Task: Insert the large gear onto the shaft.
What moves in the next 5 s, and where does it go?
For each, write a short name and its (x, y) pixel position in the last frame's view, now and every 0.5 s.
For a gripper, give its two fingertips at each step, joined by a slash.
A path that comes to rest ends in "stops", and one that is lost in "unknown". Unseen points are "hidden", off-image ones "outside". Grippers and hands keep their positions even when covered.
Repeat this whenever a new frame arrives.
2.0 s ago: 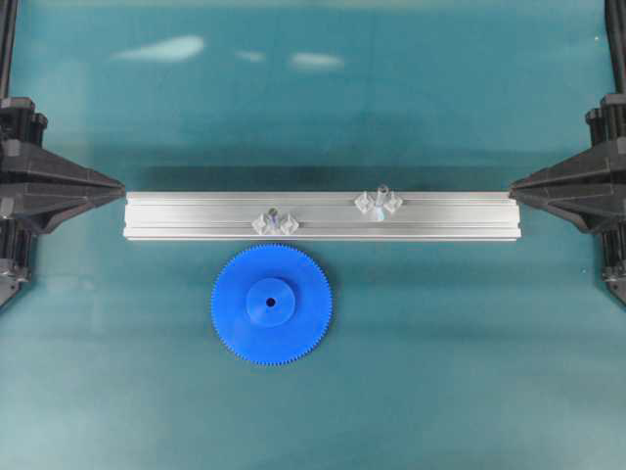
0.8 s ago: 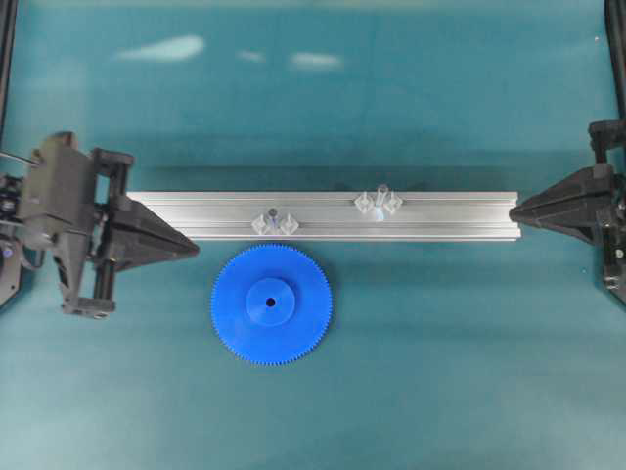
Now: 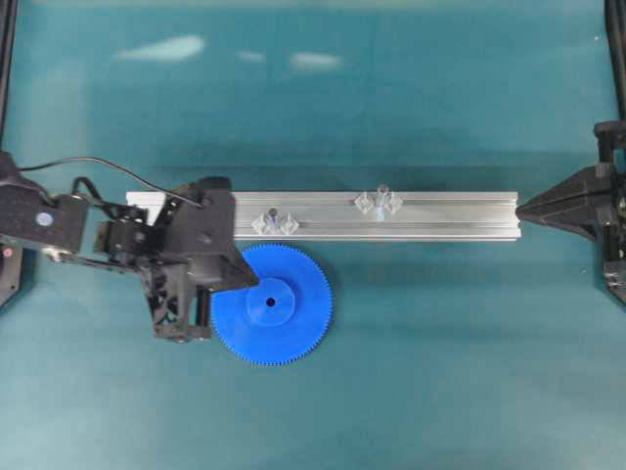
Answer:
left gripper: (259, 279)/(258, 284) (262, 289)/(261, 295) (262, 292)/(261, 297) (262, 294)/(261, 300) (262, 294)/(261, 300) (263, 291)/(261, 305) (266, 269)/(259, 328) (268, 266)/(258, 334) (270, 267)/(261, 334) (273, 267)/(264, 333) (276, 267)/(266, 333)

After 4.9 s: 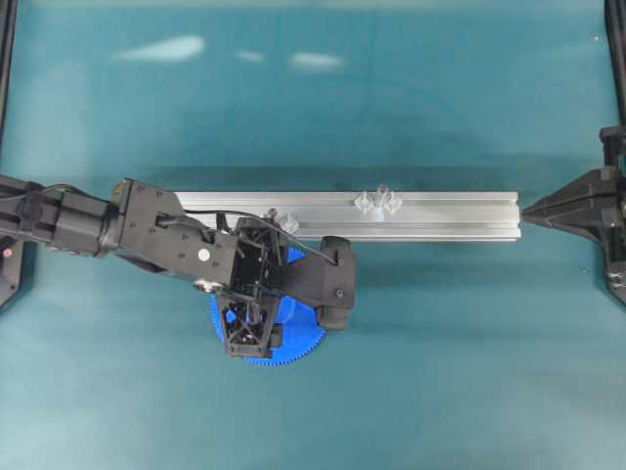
large blue gear: (271, 305) (271, 305) (271, 305) (271, 305) (271, 305) (271, 305) (271, 305) (271, 305) (266, 305) (278, 304) (292, 284)
left gripper: (276, 267)/(266, 333) (276, 268)/(266, 334) (275, 271)/(265, 336) (275, 271)/(265, 336) (276, 271)/(266, 336) (276, 271)/(266, 336) (276, 272)/(267, 334) (276, 273)/(267, 333) (271, 281)/(262, 329) (281, 281)/(273, 327) (295, 259)/(288, 309)

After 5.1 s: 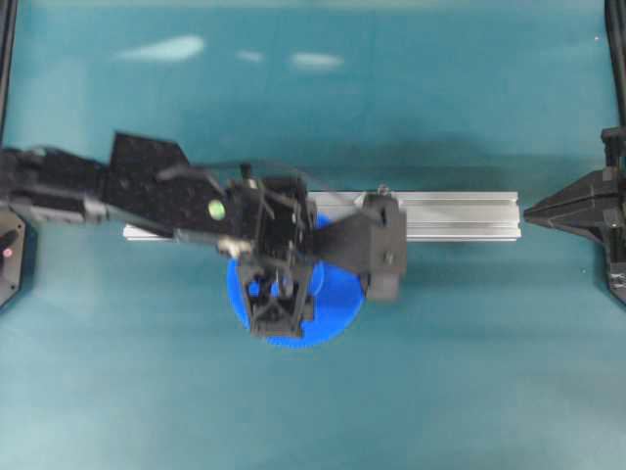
large blue gear: (295, 279) (323, 251) (351, 222) (379, 194) (380, 191) (382, 189) stops
left gripper: (298, 254)/(291, 304) (326, 225)/(319, 275) (353, 197)/(347, 246) (380, 168)/(375, 217) (381, 166)/(377, 215) (382, 164)/(379, 212) stops

